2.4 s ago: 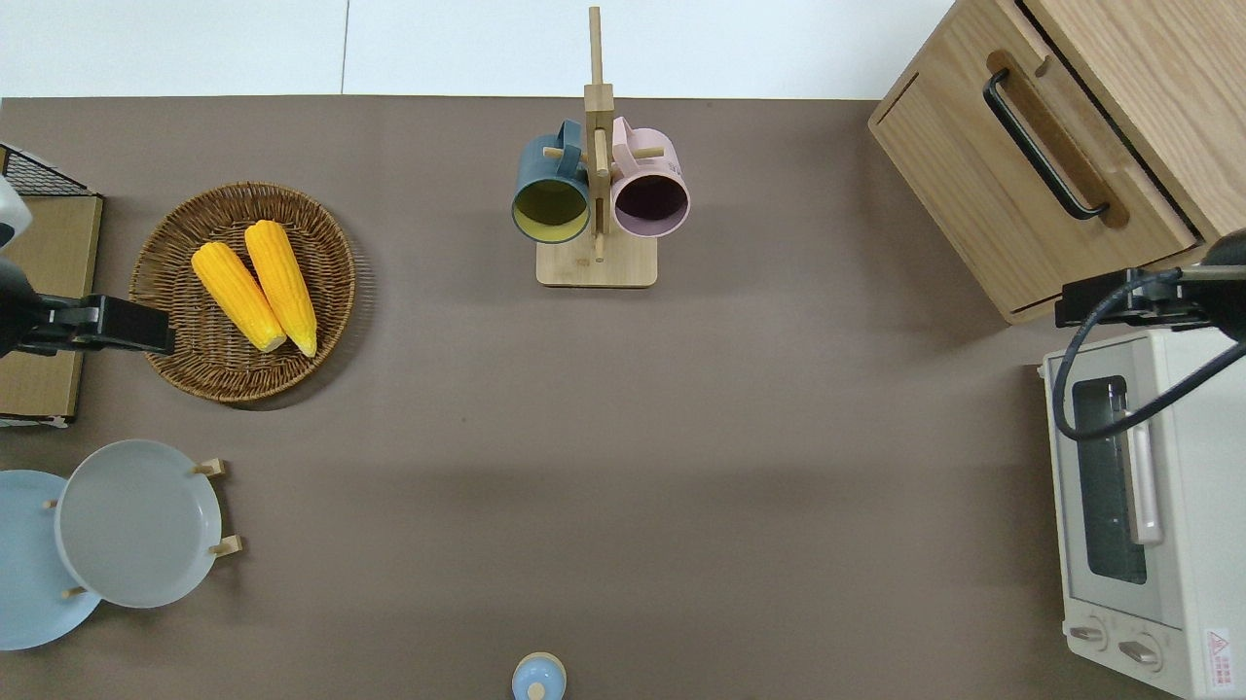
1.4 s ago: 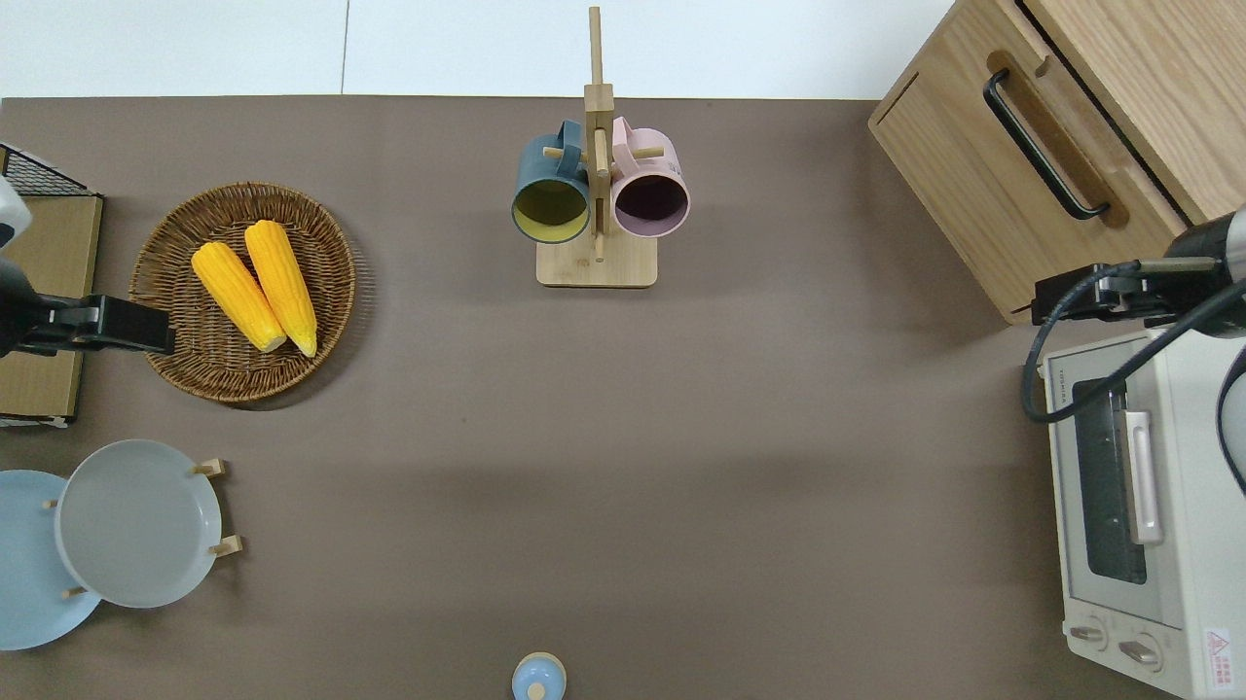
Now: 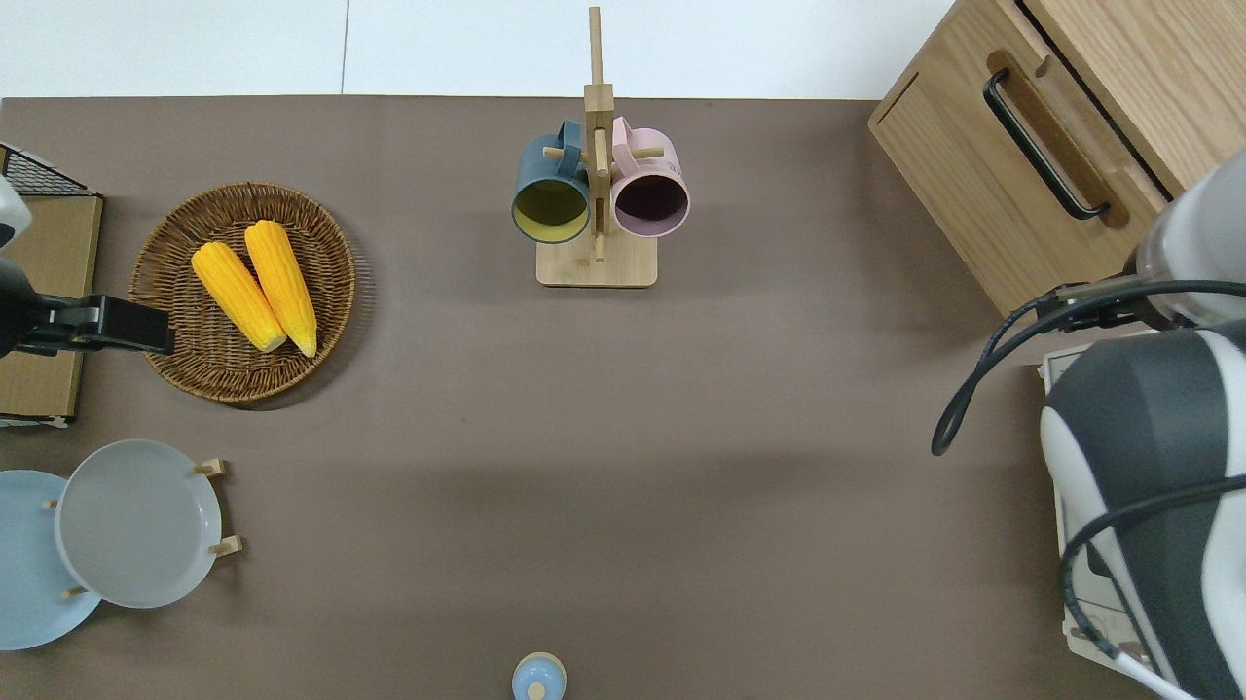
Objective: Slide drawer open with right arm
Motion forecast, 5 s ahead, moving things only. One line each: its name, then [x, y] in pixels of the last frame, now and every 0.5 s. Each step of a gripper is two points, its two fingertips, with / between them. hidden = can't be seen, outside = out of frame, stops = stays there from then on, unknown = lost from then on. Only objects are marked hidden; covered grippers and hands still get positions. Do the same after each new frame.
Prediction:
wooden drawer with black handle: [1178, 78] [1178, 78] [1178, 78] [1178, 78] [1178, 78] [1178, 78] [1178, 78] [1178, 78] [1162, 86] [1128, 106] [1088, 129]
small green carton: hidden hidden hidden hidden hidden hidden hidden hidden [1114, 142] [1090, 155] [1052, 176]
right gripper: [1051, 299]/[1044, 319] [1238, 206]/[1220, 222] [1203, 152]/[1182, 167] [1149, 140]/[1131, 156] [1094, 129]/[1081, 145] [1059, 126]/[1047, 142] [1058, 126]/[1046, 142] [1047, 133]/[1040, 143] [1026, 145]/[1023, 152] [988, 166]/[988, 174] [946, 191]/[948, 199]

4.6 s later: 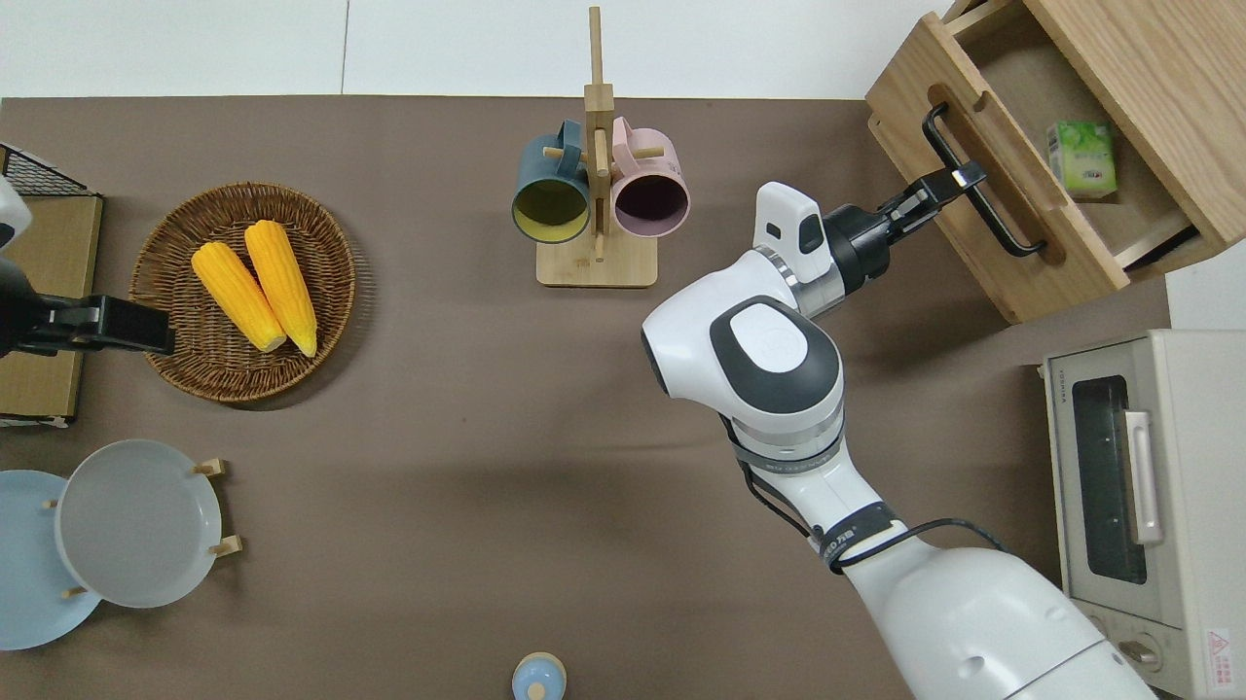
wooden drawer with black handle: [1119, 111] [1081, 133] [1059, 146] [1028, 163] [1004, 178] [979, 192] [966, 200] stops
small green carton: [1083, 159] [1046, 180] [1026, 193] [997, 210] [972, 224] [950, 238] [938, 249] [938, 249] [938, 249] [938, 249] hidden
right gripper: [979, 171]/[979, 179] [939, 195]/[941, 203] [917, 208]/[917, 216] [883, 228]/[883, 236] [856, 244]/[858, 252] [831, 258]/[833, 265] [818, 268]/[820, 276] [818, 267]/[820, 274] [820, 257]/[820, 274] [816, 260]/[814, 276] [852, 264]/[851, 281]

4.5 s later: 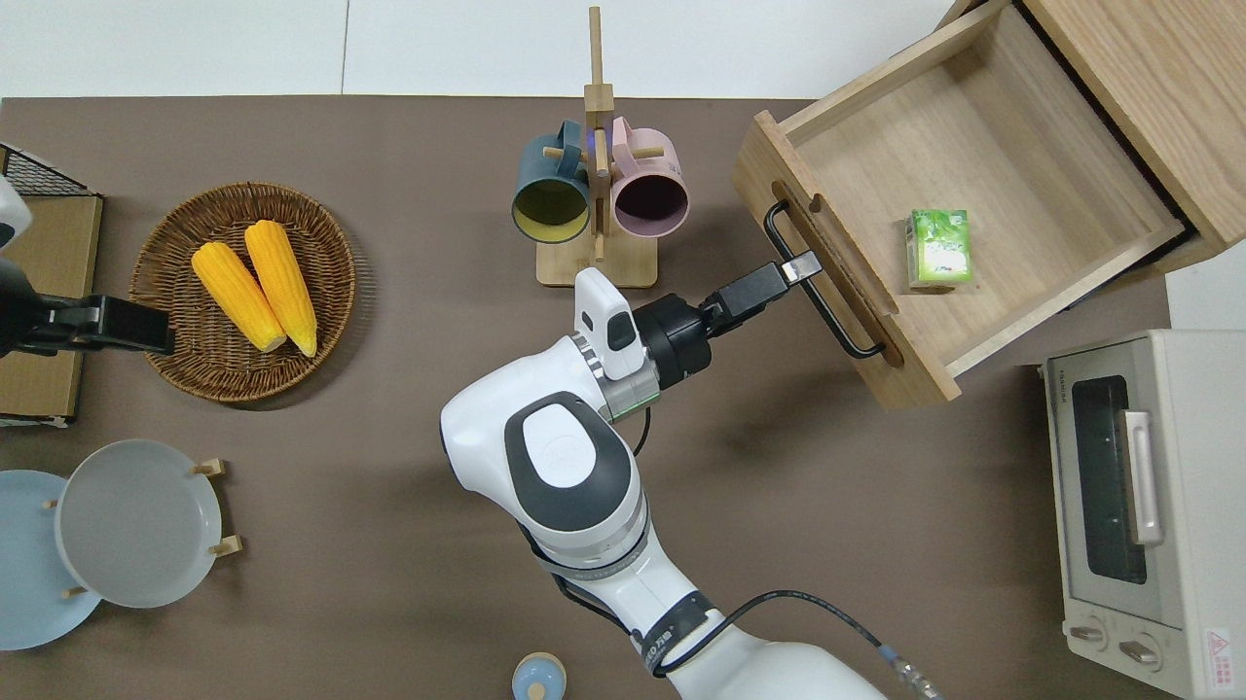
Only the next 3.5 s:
right gripper: [816, 261]/[814, 276] [855, 265]/[853, 281] [894, 269]/[893, 286] [918, 272]/[918, 291] [976, 259]/[973, 285] [1044, 277]/[1043, 305] [1076, 275]/[1067, 304] [1073, 276]/[1063, 305]

